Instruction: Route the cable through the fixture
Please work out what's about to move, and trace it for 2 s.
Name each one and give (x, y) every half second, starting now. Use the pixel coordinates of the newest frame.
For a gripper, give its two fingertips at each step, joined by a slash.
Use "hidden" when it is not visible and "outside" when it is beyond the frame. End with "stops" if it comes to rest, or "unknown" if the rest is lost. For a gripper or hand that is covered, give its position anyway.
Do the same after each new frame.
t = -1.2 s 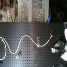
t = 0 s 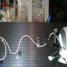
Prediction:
robot's right gripper: (57, 45)/(57, 45) (56, 45)/(56, 45) (56, 44)/(56, 43) (55, 43)/(56, 42) (55, 41)/(55, 40)

